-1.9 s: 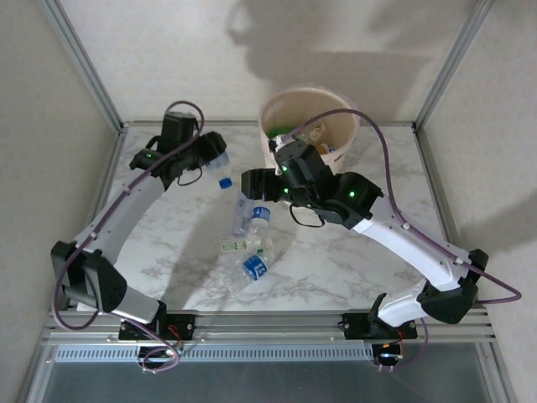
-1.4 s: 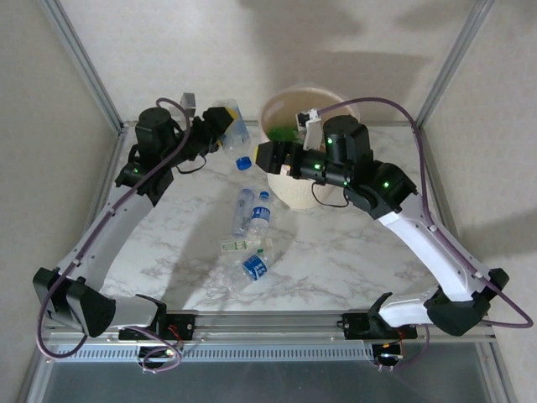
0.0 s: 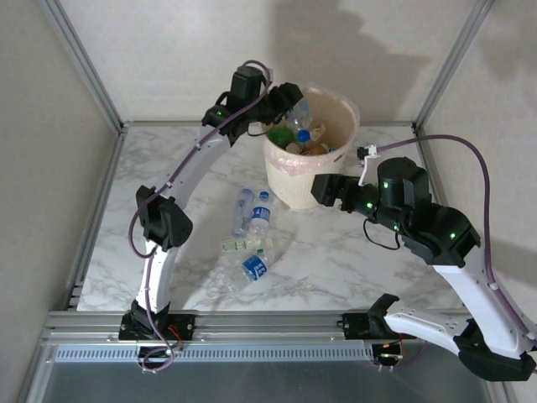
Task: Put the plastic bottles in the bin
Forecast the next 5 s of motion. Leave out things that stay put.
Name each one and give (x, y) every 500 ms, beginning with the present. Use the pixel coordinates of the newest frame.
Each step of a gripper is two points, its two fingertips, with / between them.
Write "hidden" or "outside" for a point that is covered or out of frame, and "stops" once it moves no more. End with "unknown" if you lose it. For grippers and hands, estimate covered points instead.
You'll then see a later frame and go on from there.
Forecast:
clear bottle with blue cap and pale blue label: (297, 113) (305, 126) (313, 139) stops
wide clear bottle with blue label and white cap: (251, 269) (251, 269) (251, 269) (251, 269) (251, 269) (258, 275) (265, 281) (268, 279) (260, 258) (281, 173) (318, 119)
robot's left gripper: (293, 107)/(302, 96) (289, 111)/(305, 94) (226, 88)/(249, 71) (179, 150)/(199, 134) (177, 183)/(196, 167) (181, 183)/(199, 169) (188, 187)/(206, 175) (191, 190)/(208, 177) (193, 190)/(209, 178) (190, 192)/(207, 179) (185, 191)/(202, 178)
robot's right gripper: (314, 180)/(338, 182) (312, 178)/(337, 180) (269, 192)/(296, 190) (255, 220)/(277, 218) (252, 242)/(278, 237) (244, 261)/(272, 259) (256, 273)/(283, 274) (264, 273)/(282, 275) (253, 250)/(272, 250) (263, 145)/(285, 149) (321, 76)/(343, 81)

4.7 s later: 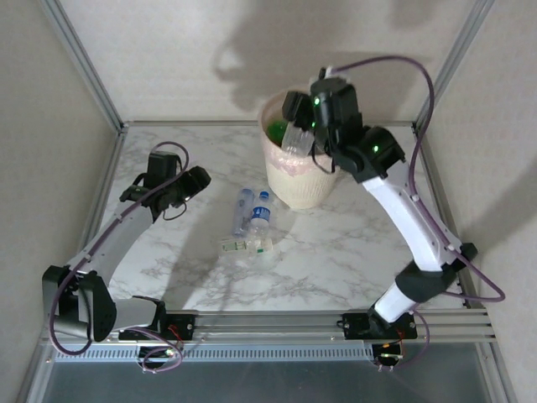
wide clear bottle with blue label and white cap: (301, 129) (330, 112) (330, 121) (328, 127) stops
slim bluish transparent bottle: (243, 212) (243, 212) (243, 212) (243, 212) (243, 212) (243, 212) (242, 213) (238, 213) (233, 213) (225, 186) (245, 128)
robot's left gripper: (188, 191)/(204, 179) (185, 191)/(202, 178) (185, 191)/(202, 178) (185, 194)/(202, 181) (210, 201)/(231, 191) (225, 204)/(247, 198) (228, 206)/(249, 202) (226, 212)/(243, 209) (224, 211)/(237, 209) (216, 192)/(229, 189) (219, 102)/(235, 96)
robot's right gripper: (292, 100)/(314, 106) (326, 83)/(347, 87) (327, 94)/(349, 96) (327, 98)/(355, 101) (288, 125)/(318, 123) (279, 183)/(304, 180) (274, 196)/(299, 193) (268, 203)/(292, 201) (270, 205)/(294, 203) (274, 208)/(298, 206) (280, 225)/(302, 223)

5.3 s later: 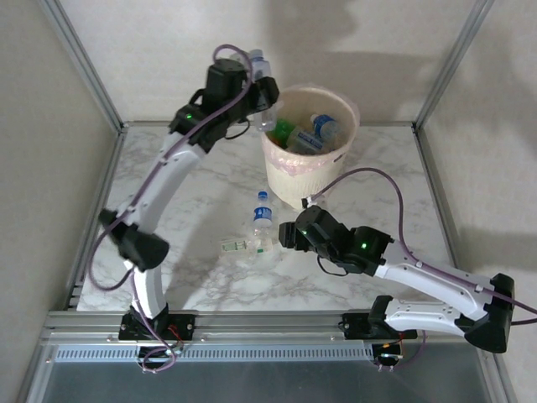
slim bluish transparent bottle: (262, 91) (290, 113) (296, 111) (302, 108) stops
water bottle with blue label and blue cap: (262, 217) (262, 217) (262, 217) (262, 217) (262, 217) (261, 216) (261, 216) (258, 213) (279, 174) (317, 113) (340, 72)
robot's left gripper: (259, 92)/(274, 87) (281, 107)/(302, 100) (272, 102)/(295, 94) (204, 115)/(225, 104) (198, 161)/(219, 152) (189, 203)/(211, 192) (187, 203)/(209, 193) (187, 203)/(209, 192) (186, 202)/(207, 191) (183, 201)/(204, 190) (186, 210)/(206, 200)
robot's right gripper: (284, 230)/(306, 229) (293, 229)/(315, 231) (292, 230)/(314, 231) (277, 213)/(296, 211) (271, 159)/(292, 157) (256, 221)/(281, 216) (254, 228)/(277, 223) (251, 224)/(268, 220) (241, 213)/(259, 208) (268, 115)/(290, 114) (330, 81)/(348, 85)

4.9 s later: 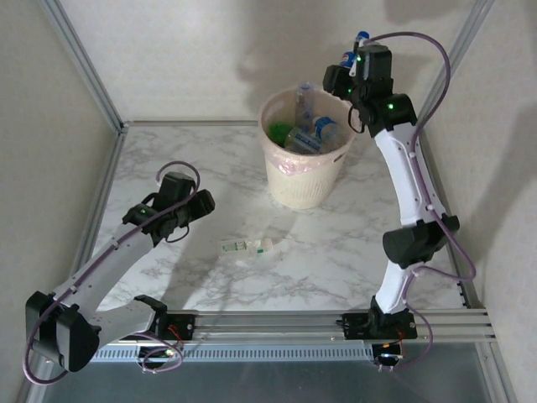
slim bluish transparent bottle: (305, 107) (305, 107) (295, 110) (292, 112) (289, 114) stops
water bottle with blue label and blue cap: (345, 67) (328, 86) (308, 100) (310, 109) (313, 119) (315, 125) stops
clear bottle with green and white label: (245, 247) (245, 247) (245, 247) (245, 247) (245, 247) (245, 247) (245, 247) hidden (243, 256) (243, 256) (244, 191)
robot's left gripper: (186, 210)/(207, 200) (185, 210)/(207, 201) (187, 211)/(208, 203) (187, 211)/(208, 203) (192, 212)/(215, 205) (215, 222)/(241, 222) (226, 226)/(254, 233) (229, 236)/(256, 248) (232, 255)/(258, 266) (234, 257)/(249, 262) (234, 200)/(253, 201)
robot's right gripper: (331, 76)/(351, 81) (316, 92)/(333, 95) (296, 105)/(314, 106) (291, 119)/(309, 118) (299, 120)/(323, 125) (308, 112)/(333, 117) (327, 134)/(353, 139) (330, 144)/(356, 149) (331, 153)/(359, 160) (335, 158)/(357, 163) (345, 144)/(368, 150)

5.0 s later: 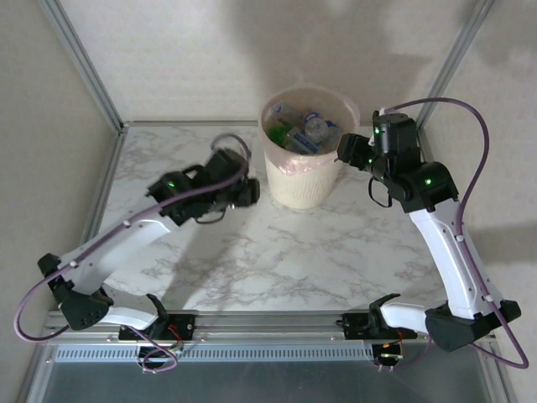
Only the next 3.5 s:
clear bottle with green and white label: (244, 186) (274, 149) (290, 125) (288, 124) stops
robot's left gripper: (233, 188)/(253, 188) (276, 116)/(295, 113) (274, 124)/(304, 120) (177, 128)/(212, 116) (124, 215)/(153, 198) (128, 212)/(155, 197) (144, 198)/(173, 188) (144, 197)/(173, 187)
robot's right gripper: (346, 143)/(369, 149) (357, 143)/(379, 150) (363, 153)/(385, 161) (347, 175)/(378, 186) (380, 205)/(408, 220) (390, 201)/(416, 217) (365, 191)/(394, 198) (364, 190)/(393, 196)

